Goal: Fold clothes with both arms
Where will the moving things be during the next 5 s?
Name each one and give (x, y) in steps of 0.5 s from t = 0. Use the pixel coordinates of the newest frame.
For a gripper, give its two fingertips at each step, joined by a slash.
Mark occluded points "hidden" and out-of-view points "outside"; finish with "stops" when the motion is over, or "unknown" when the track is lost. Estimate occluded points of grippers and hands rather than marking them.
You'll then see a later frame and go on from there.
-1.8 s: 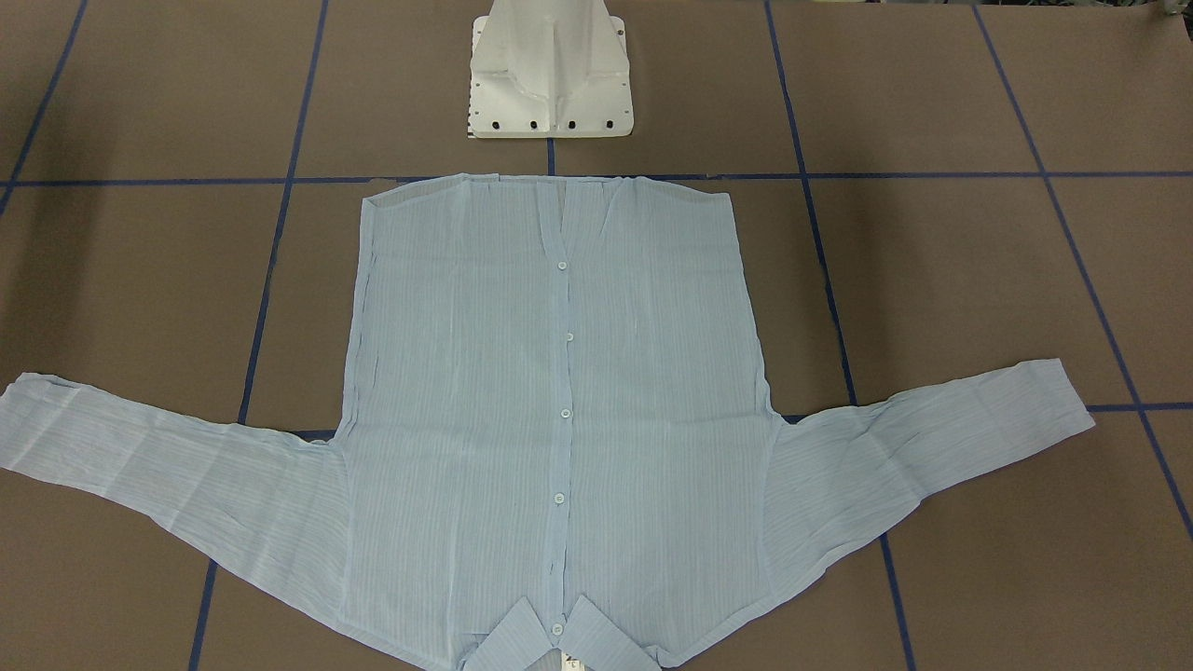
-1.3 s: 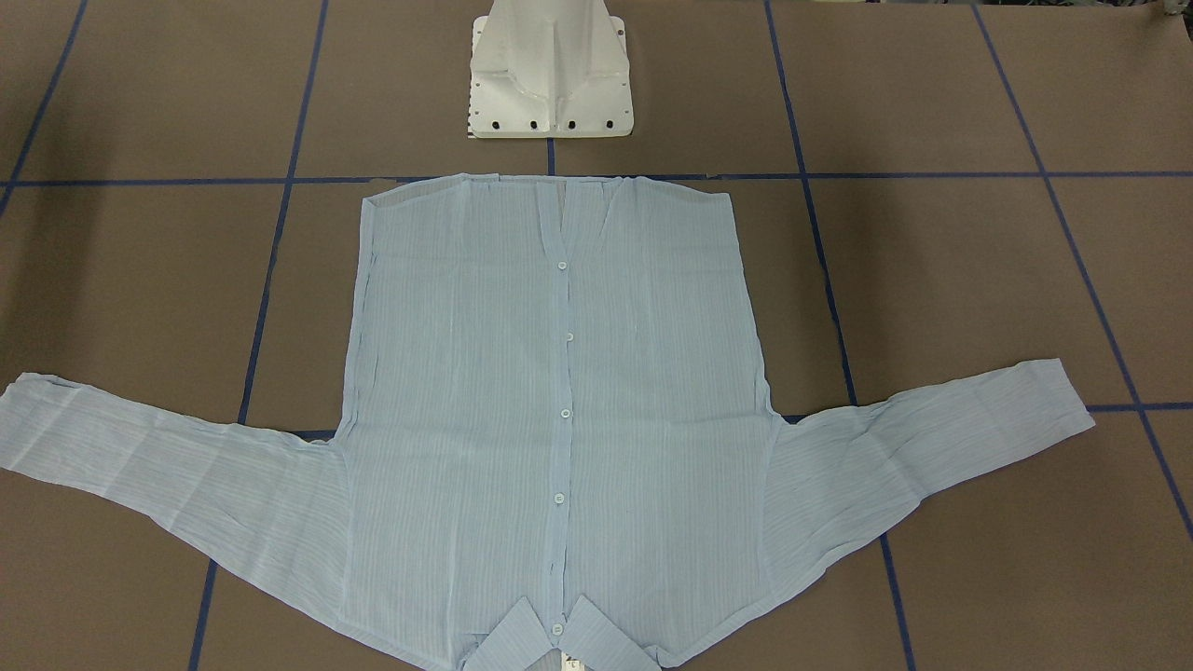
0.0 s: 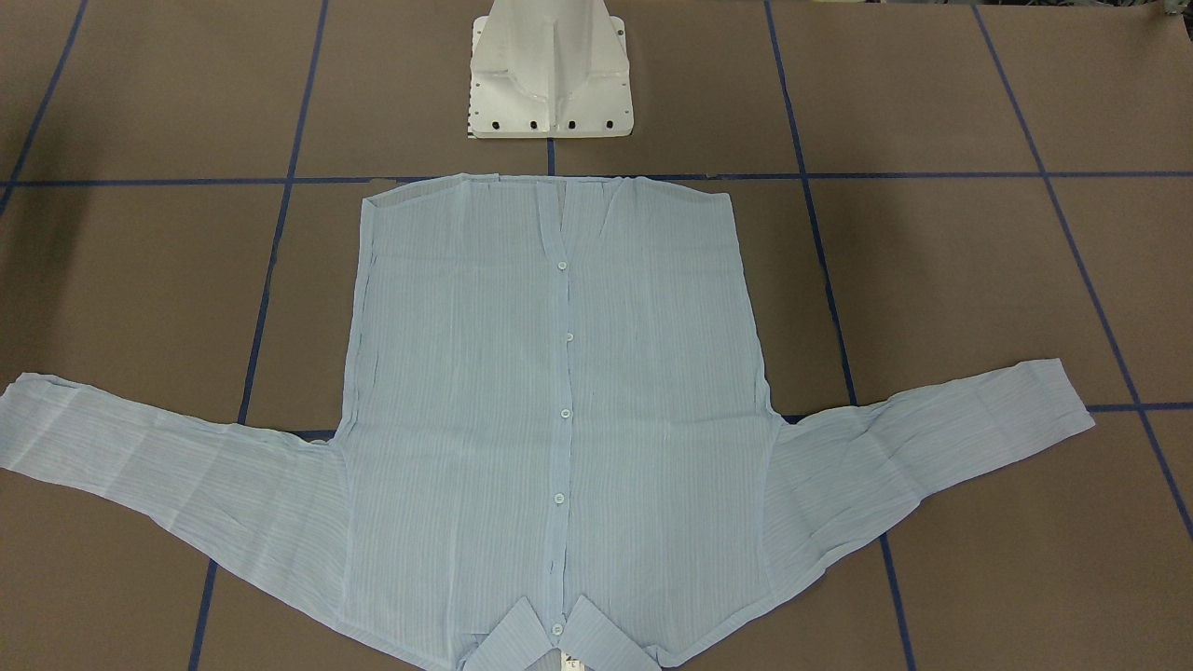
robot's right gripper: outside outside (10, 369)/outside (42, 380)/outside (46, 385)/outside (42, 386)/outside (38, 386)/outside (31, 388)/(5, 390) stops

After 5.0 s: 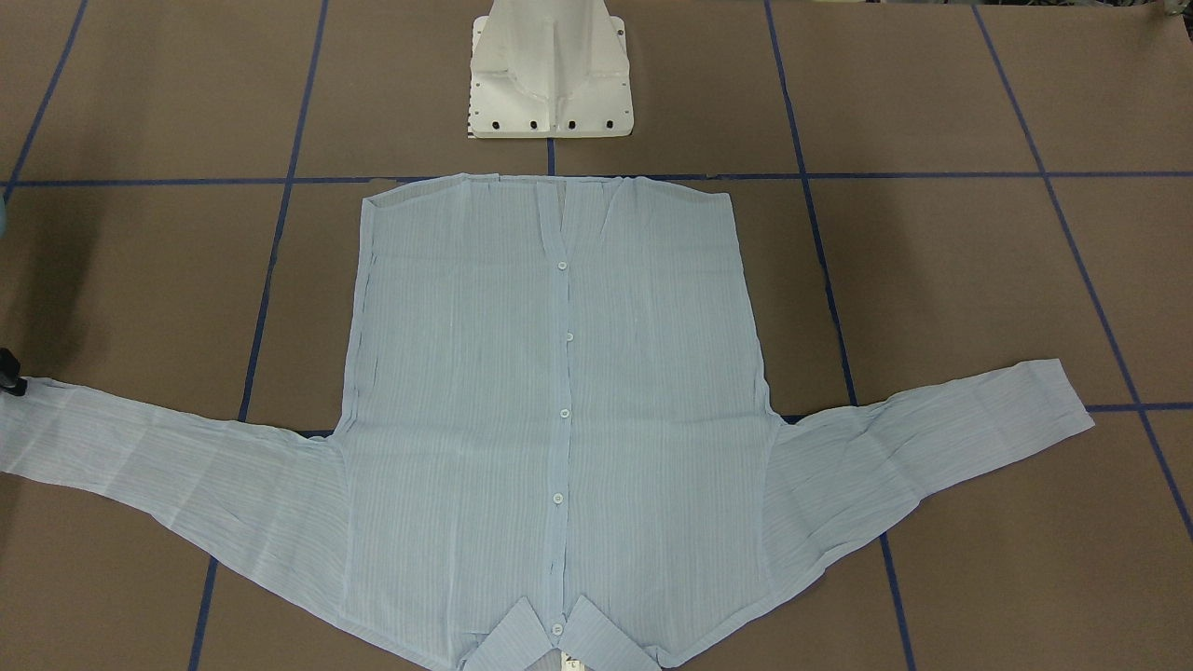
light blue button-up shirt: (548, 429) (548, 429) (548, 429) (548, 429) (548, 429) (548, 429) (549, 429) (552, 429) (560, 428) (580, 425) (600, 422)
robot's right gripper: (23, 391)/outside (22, 390)/outside (22, 389)/outside (23, 389)/outside (19, 389)/outside (7, 390)/(4, 390) outside (26, 365)/(26, 366) (218, 364)/(218, 364) (488, 376)/(487, 376) (595, 384)/(594, 384)

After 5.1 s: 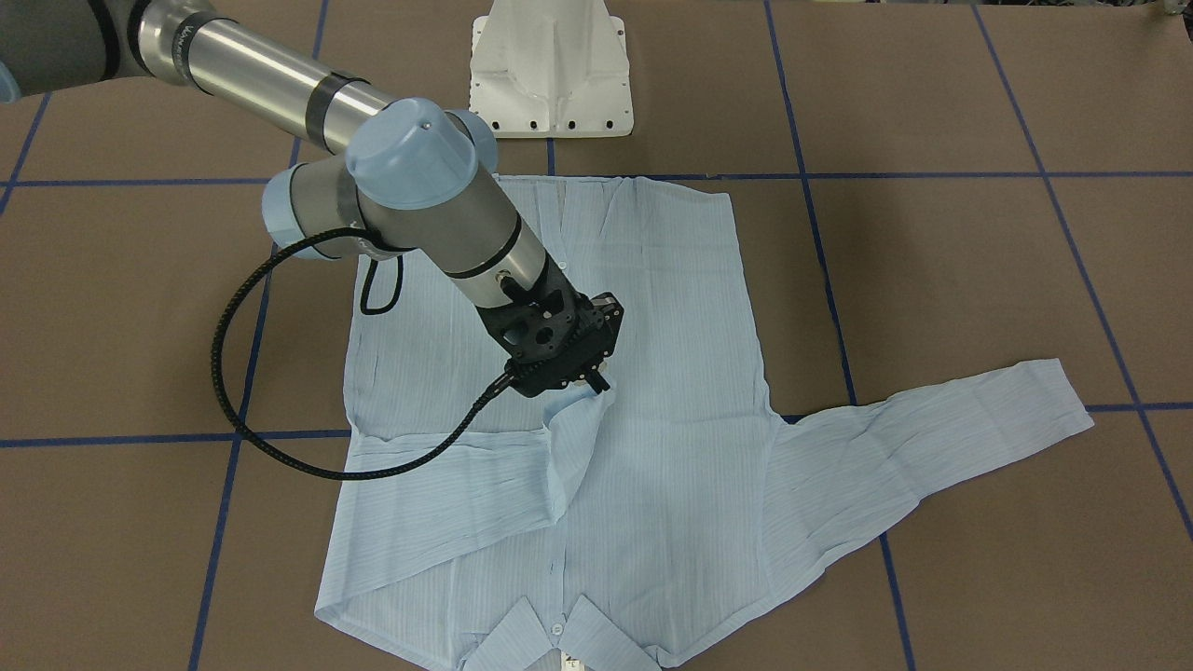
robot's left gripper: outside outside outside outside/(1164, 330) (1143, 348)/(1089, 352) (1108, 359)/(1060, 368) (1083, 363)/(1048, 370) (1072, 364)/(1040, 370) stops
robot's right gripper: (603, 387)/(602, 387) (664, 398)/(663, 399) (706, 372)/(656, 401) (675, 354)/(606, 382) (545, 361)/(465, 378) (457, 350)/(377, 366) stops

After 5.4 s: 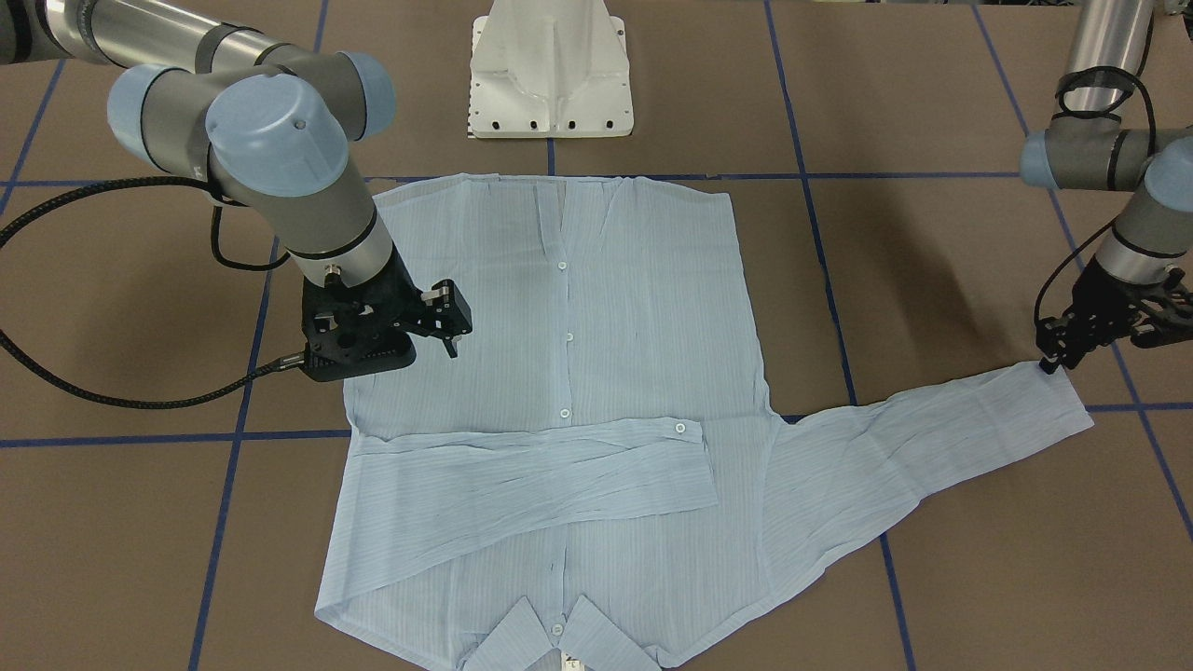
light blue button-up shirt: (604, 419) (606, 419) (608, 419) (603, 420) (598, 421) (593, 421) (580, 420) (567, 418) stops
robot's left gripper: (1065, 365)/(1045, 369) (1061, 366)/(1048, 369) (1053, 368)/(1051, 369) (1049, 370)/(1048, 370) (1031, 382)/(1030, 382) (943, 421)/(942, 421) (718, 388)/(717, 388) (547, 368)/(546, 368) (522, 380)/(520, 381) (473, 361)/(456, 365) (485, 349)/(420, 349)
robot's right gripper: (451, 352)/(371, 367) (450, 353)/(370, 367) (449, 352)/(369, 367) (433, 349)/(353, 363) (365, 340)/(285, 350) (272, 343)/(191, 350) (159, 350)/(71, 361) (121, 354)/(33, 365) stops

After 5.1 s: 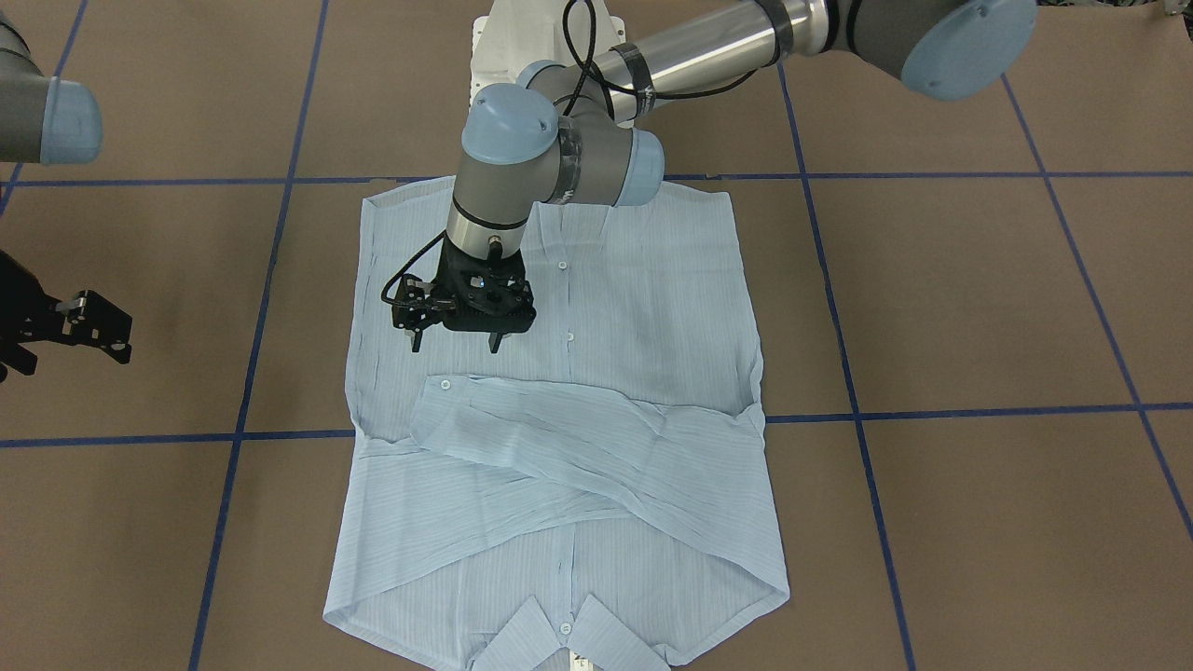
robot's left gripper: (491, 350)/(420, 348) (583, 326)/(513, 323) (721, 286)/(652, 278) (787, 245)/(718, 234) (795, 237)/(725, 226) stops
robot's right gripper: (125, 357)/(38, 367) (171, 334)/(88, 346) (281, 289)/(212, 299) (371, 239)/(311, 243) (379, 216)/(320, 220) (384, 213)/(333, 216) (390, 212)/(345, 215) (388, 212)/(350, 215) stops

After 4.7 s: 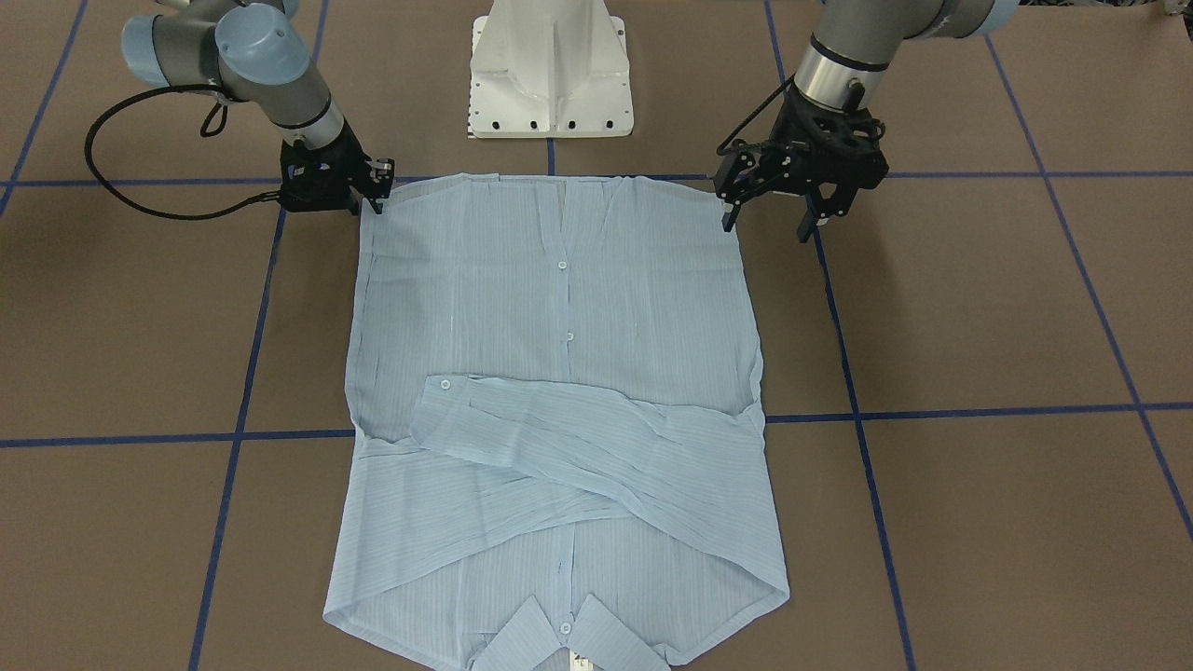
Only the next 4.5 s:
robot's left gripper: (797, 240)/(728, 230) (797, 240)/(728, 229) (798, 241)/(729, 231) (808, 242)/(740, 233) (817, 234)/(756, 229) (770, 208)/(719, 205) (750, 210)/(704, 211) (737, 216)/(696, 218) stops

